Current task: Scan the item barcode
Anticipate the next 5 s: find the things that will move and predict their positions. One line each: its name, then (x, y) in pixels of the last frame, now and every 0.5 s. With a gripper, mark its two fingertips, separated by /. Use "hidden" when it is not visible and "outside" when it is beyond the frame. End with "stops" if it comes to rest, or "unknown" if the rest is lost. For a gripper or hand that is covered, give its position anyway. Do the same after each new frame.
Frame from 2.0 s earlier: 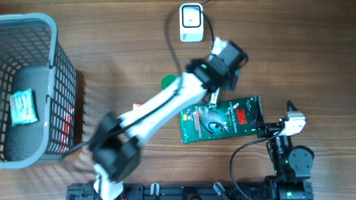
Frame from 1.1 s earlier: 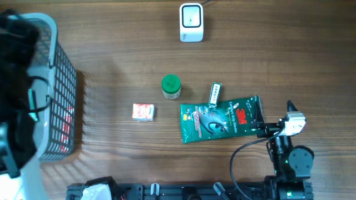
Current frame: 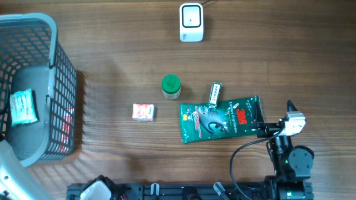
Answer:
light teal wipes packet: (23, 107) (23, 107) (23, 107) (23, 107) (23, 107) (22, 106) (29, 103) (47, 96) stops
robot's left gripper: outside outside outside (17, 119)/(10, 91) (22, 130)/(16, 104) (24, 119)/(23, 115) (29, 114)/(29, 114) (52, 111)/(52, 103) (43, 113)/(41, 86) (47, 117)/(46, 91) (42, 103)/(42, 103)

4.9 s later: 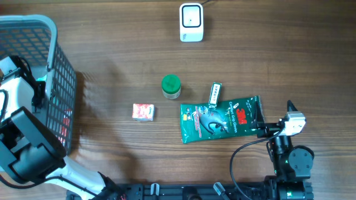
light teal wipes packet: (45, 92) (42, 104) (42, 104) (42, 104) (40, 101) (19, 85) (56, 65) (122, 93) (126, 108) (147, 102) (151, 101)
small red and white box: (144, 112) (144, 112) (144, 112) (144, 112) (144, 112) (144, 112) (144, 112) (144, 112) (144, 112) (166, 110) (170, 109)
robot's left gripper: (42, 103)/(42, 103) outside (5, 120)/outside (44, 131)/(39, 106) (43, 114)/(42, 111) (29, 106)/(29, 106) (26, 71)/(26, 71) (109, 100)/(109, 100) (119, 115)/(119, 115) (139, 120)/(146, 105) (129, 111)/(140, 86)

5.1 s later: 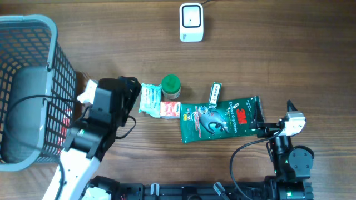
red Nescafe stick sachet: (64, 131) hidden (64, 131) (64, 131) (64, 131) (64, 133) (62, 133) (56, 126) (53, 128) (51, 124) (49, 120)
robot's left gripper: (123, 106)/(135, 81) (94, 76)/(114, 52) outside (24, 101)/(10, 74) (43, 126)/(34, 101) (61, 132)/(55, 108) (61, 137)/(54, 115) (38, 127)/(35, 102) (49, 132)/(45, 106) (55, 134)/(50, 114) (50, 128)/(50, 128)

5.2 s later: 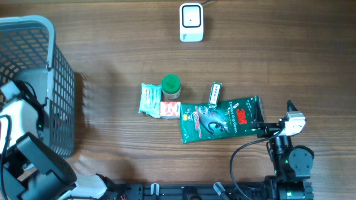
red Nescafe stick sachet: (48, 119) (47, 112) (47, 110) (47, 109) (32, 100) (40, 90) (118, 103) (141, 127) (146, 132) stops
robot's left gripper: (50, 128)/(50, 128) (0, 103)/outside (37, 120)/(34, 102) (41, 120)/(39, 108) (41, 117)/(41, 117) outside (103, 96)/(103, 96) (132, 129)/(139, 122) (115, 77)/(138, 55) (2, 7)/outside outside/(16, 36)

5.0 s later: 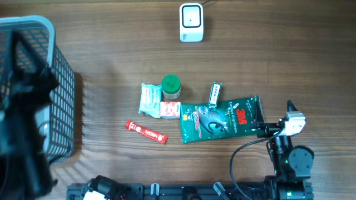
robot's left gripper: outside/(16, 36) outside outside outside outside outside outside/(33, 155) (55, 110)/(87, 107) (72, 113)/(102, 106) (75, 116)/(105, 109) (75, 116)/(105, 109)
robot's right gripper: (256, 102)/(287, 101) (256, 102)/(287, 101) (256, 102)/(287, 101) (256, 102)/(287, 101) (256, 102)/(287, 101) (256, 102)/(287, 101) (256, 102)/(285, 101) (242, 111)/(251, 104) (239, 98)/(257, 102) (218, 84)/(242, 91) (177, 84)/(200, 73)

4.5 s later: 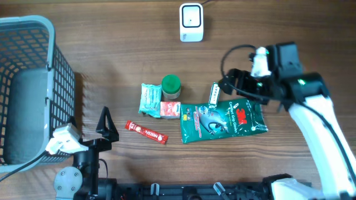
small jar with green lid: (171, 87) (171, 87) (171, 87) (173, 86) (176, 86) (184, 82) (192, 78) (195, 77) stops
robot's right gripper: (218, 84)/(242, 91) (177, 84)/(200, 73) (167, 87)/(186, 70) (160, 90)/(178, 74) (168, 87)/(181, 78) (178, 78)/(195, 78) (186, 70)/(204, 73) (181, 66)/(209, 69) (188, 66)/(216, 72) (184, 75)/(209, 78) (183, 81)/(205, 81)

